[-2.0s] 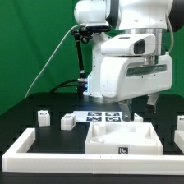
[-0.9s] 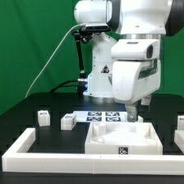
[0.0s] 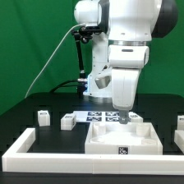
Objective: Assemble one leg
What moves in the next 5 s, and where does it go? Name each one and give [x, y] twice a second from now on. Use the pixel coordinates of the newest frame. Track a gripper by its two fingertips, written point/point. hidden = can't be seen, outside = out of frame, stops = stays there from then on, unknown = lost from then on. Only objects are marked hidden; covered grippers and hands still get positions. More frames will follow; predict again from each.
white square tabletop: [123, 139] [123, 139] [123, 139] [123, 139] [123, 139] [123, 140] [119, 140] [121, 141] [131, 143] [141, 145] [149, 146]
gripper: [123, 122]/[125, 113] [121, 122]/[122, 112] [121, 121]/[121, 112] [120, 130]/[120, 121] [115, 136]/[116, 125] [115, 132]/[115, 129] [115, 131]/[115, 129] [114, 132]/[114, 131] [117, 134]/[117, 133] [129, 135]/[128, 134] [137, 137]/[137, 136]

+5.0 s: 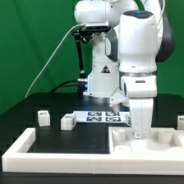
gripper: [137, 137]/[137, 136] [137, 139]/[136, 134] [138, 142]/[135, 131] [144, 125]/[145, 117] [146, 119]/[151, 112] [145, 117]/[163, 113] [166, 115]/outside [169, 114]/outside [168, 114]/outside [167, 114]/outside [170, 120]/outside

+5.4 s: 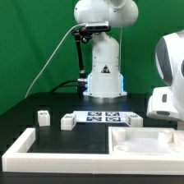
white table leg with tags: [182, 123] [182, 123] [182, 123] [181, 117] [178, 111] [177, 105] [168, 100] [176, 104] [181, 109] [180, 114] [178, 118]
gripper: [172, 123]/outside [177, 123]/outside [179, 123]/outside [173, 112]/outside [173, 110]/outside [170, 103]/[182, 103] [159, 98]/[171, 97] [176, 105]/outside [174, 106]/outside [173, 112]/outside [171, 116]/outside

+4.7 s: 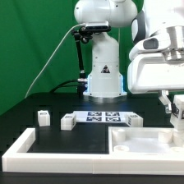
white square tabletop: [149, 146] [149, 146] [149, 146] [148, 146] [144, 145] [140, 143] stops
white table leg with tags: [180, 116] [176, 120] [177, 126] [177, 130] [173, 132] [168, 132] stops
gripper: [174, 113]/outside [171, 116]/outside [171, 123]/outside [171, 129]/[182, 128] [166, 130]/[179, 130] [159, 130]/[175, 130] [151, 130]/[181, 129] [151, 113]/[182, 112] [151, 120]/[182, 117] [152, 125]/[182, 121] [161, 125]/[175, 123]

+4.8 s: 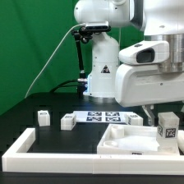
white square tabletop: [140, 143] [139, 143] [147, 145] [148, 146] stops
white table leg with tags: [168, 132] [167, 132] [174, 133] [175, 133] [177, 133] [177, 133] [177, 133] [177, 133] [178, 133] stops
gripper: [155, 125]/[180, 122] [161, 125]/[175, 123] [166, 124]/[182, 125] [169, 123]/[181, 126] [173, 122]/[179, 126] [168, 121]/outside [163, 124]/outside [163, 126]/outside [166, 126]/outside [172, 126]/outside [172, 125]/outside

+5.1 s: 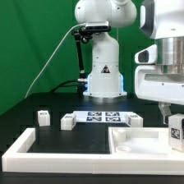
gripper: [172, 125]/outside [174, 124]/[180, 128] [172, 123]/outside [167, 124]/outside [167, 125]/outside [166, 128]/outside [172, 128]/outside [171, 127]/outside [172, 127]/outside [173, 126]/[181, 130] [171, 125]/[182, 131]

